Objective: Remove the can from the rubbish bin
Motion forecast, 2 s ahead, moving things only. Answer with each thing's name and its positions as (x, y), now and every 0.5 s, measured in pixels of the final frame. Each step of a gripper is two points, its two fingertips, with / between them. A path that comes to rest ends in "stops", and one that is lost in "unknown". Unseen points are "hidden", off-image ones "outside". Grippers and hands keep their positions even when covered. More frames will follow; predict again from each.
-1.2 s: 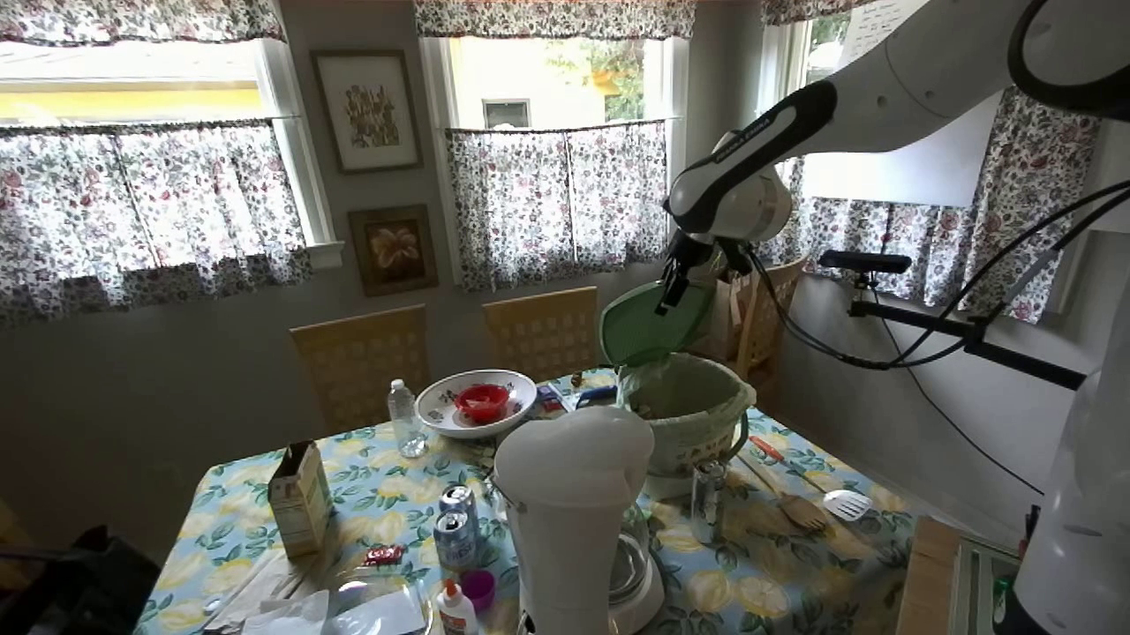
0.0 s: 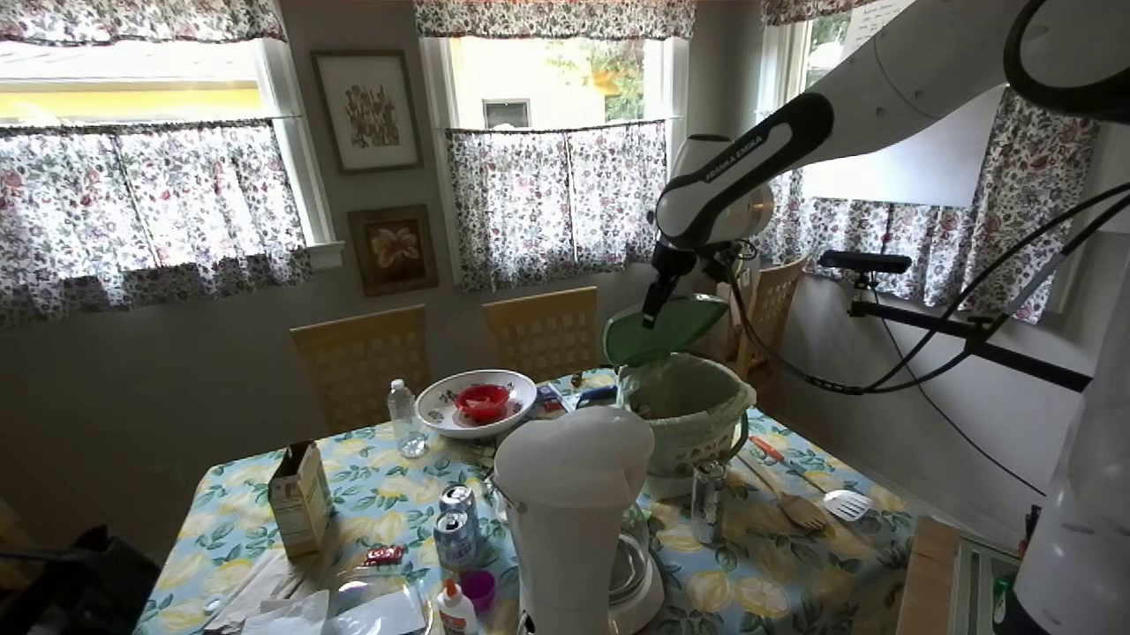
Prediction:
green bin lid: (666, 330) (669, 333) (673, 353) (676, 374) (680, 395)
gripper: (663, 306)/(649, 326) (666, 313)/(651, 332) (668, 321)/(653, 341) (673, 336)/(660, 356) (677, 344)/(667, 364)

